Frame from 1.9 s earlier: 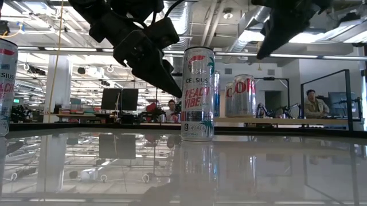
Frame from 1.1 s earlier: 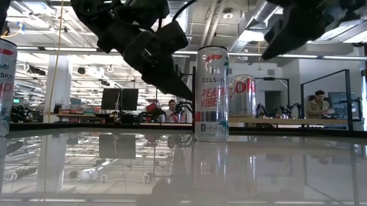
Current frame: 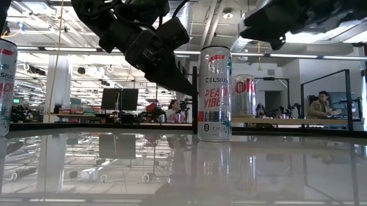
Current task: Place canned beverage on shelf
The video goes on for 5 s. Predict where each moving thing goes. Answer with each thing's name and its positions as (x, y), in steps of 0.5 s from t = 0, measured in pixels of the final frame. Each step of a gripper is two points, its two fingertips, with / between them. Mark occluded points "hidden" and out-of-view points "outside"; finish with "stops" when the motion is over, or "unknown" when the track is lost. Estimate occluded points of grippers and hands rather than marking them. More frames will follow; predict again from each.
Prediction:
silver Celsius Peach Vibe can: (215, 94) (216, 94) (217, 94) (217, 94) (217, 94) (223, 94) (266, 67) (277, 76) (278, 88) (275, 91) (276, 91)
robot's left gripper: (198, 95)/(198, 95) (199, 92)/(199, 92) (200, 92)/(200, 92) (199, 92)/(199, 92) (199, 93)/(199, 93) (199, 92)/(199, 92) (193, 57)/(192, 55) (192, 56)/(192, 54) (191, 57)/(190, 56) (187, 63)/(186, 61) (185, 65)/(184, 64)
robot's right gripper: (243, 25)/(239, 37) (225, 30)/(223, 45) (221, 38)/(220, 51) (223, 38)/(220, 54) (215, 52)/(213, 65) (220, 53)/(218, 62) (271, 36)/(267, 42) (274, 54)/(275, 57) (271, 64)/(273, 68) (268, 67)/(271, 73) (280, 41)/(282, 51)

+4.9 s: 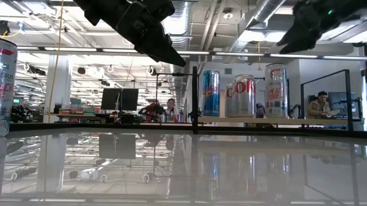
silver Celsius Peach Vibe can: (276, 91) (276, 91) (276, 91) (274, 92) (267, 93) (264, 94) stops
robot's left gripper: (186, 65)/(184, 64) (188, 64)/(186, 64) (178, 51)/(176, 50) (169, 30)/(167, 29) (168, 33)/(166, 31) (167, 34)/(165, 32) (166, 37)/(164, 35) (166, 37)/(164, 35) (119, 19)/(118, 15) (43, 15)/(38, 7) (16, 39)/outside
robot's right gripper: (275, 45)/(278, 54) (289, 49)/(289, 56) (286, 80)/(286, 80) (281, 88)/(281, 88) (272, 93)/(272, 93) (272, 94)/(272, 94) (262, 89)/(263, 89) (263, 94)/(263, 94) (261, 66)/(261, 66) (253, 55)/(253, 55) (253, 55)/(253, 55)

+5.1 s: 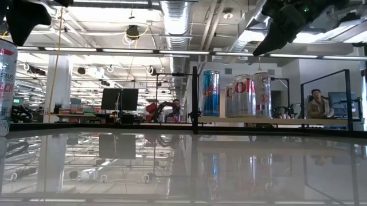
silver Celsius Peach Vibe can: (2, 88) (2, 88) (68, 69) (133, 50) (158, 75) (173, 91) stops
robot's left gripper: (16, 43)/outside (7, 60)/outside (3, 65)/outside (129, 37)/(118, 28) (184, 62)/(166, 59) (183, 69)/(160, 64) (181, 54)/(161, 45) (135, 36)/(124, 29) (135, 43)/(125, 37) (132, 45)/(122, 40) (132, 46)/(121, 41)
robot's right gripper: (253, 55)/(253, 55) (254, 55)/(254, 56) (256, 56)/(256, 56) (275, 43)/(275, 43) (285, 40)/(284, 40) (283, 38)/(283, 39) (275, 35)/(274, 37) (224, 22)/(219, 32) (183, 20)/(179, 38) (175, 25)/(170, 44) (173, 43)/(169, 58)

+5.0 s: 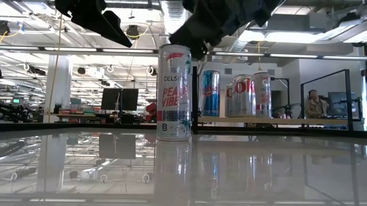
silver Celsius Peach Vibe can: (174, 93) (172, 93) (221, 66) (269, 69) (277, 82) (274, 90) stops
robot's right gripper: (173, 43)/(169, 58) (171, 55)/(167, 68) (215, 24)/(207, 40) (268, 38)/(268, 44) (269, 58)/(271, 62) (264, 67)/(266, 72) (264, 68)/(266, 73) (264, 68)/(266, 73) (265, 68)/(267, 74) (264, 68)/(267, 74) (266, 46)/(267, 55)

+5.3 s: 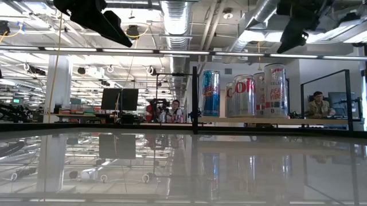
robot's left gripper: (132, 45)/(121, 39) (138, 43)/(127, 37) (142, 35)/(130, 28) (142, 35)/(130, 28) (141, 36)/(127, 28) stops
robot's right gripper: (279, 42)/(277, 54) (336, 11)/(333, 34) outside outside outside outside outside outside outside outside outside

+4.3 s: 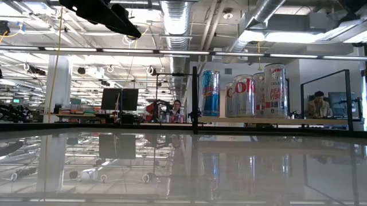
robot's right gripper: outside outside outside outside outside outside (349, 53)/outside outside outside (366, 42)/outside outside

